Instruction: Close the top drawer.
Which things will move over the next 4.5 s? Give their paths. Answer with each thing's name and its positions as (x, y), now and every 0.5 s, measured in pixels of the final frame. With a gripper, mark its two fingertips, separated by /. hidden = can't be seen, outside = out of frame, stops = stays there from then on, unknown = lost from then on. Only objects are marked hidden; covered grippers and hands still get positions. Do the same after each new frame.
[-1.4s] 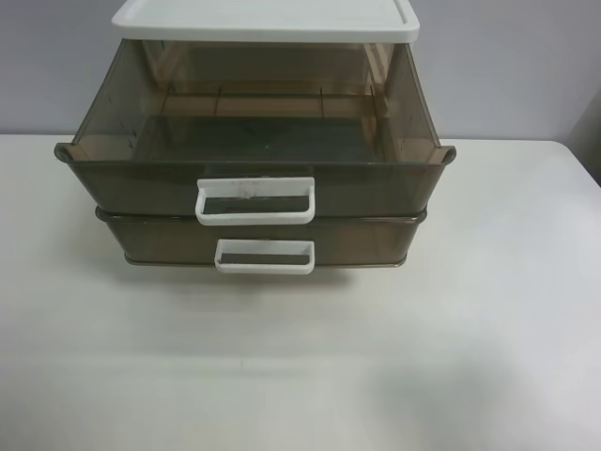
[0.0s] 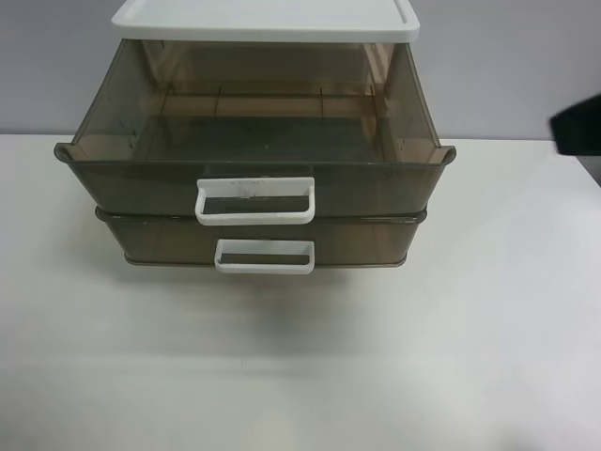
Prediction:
translucent brown drawer with white handle: (257, 130) (257, 130) (257, 130) (259, 119) (262, 98) (264, 89) (266, 79) (267, 74) stops
black robot gripper: outside (336, 167)/(346, 170) (246, 252)/(255, 254) (252, 189)/(261, 191) (253, 134)/(263, 136) (245, 112)/(254, 113) (237, 89)/(245, 91) (339, 42)/(346, 43) outside outside

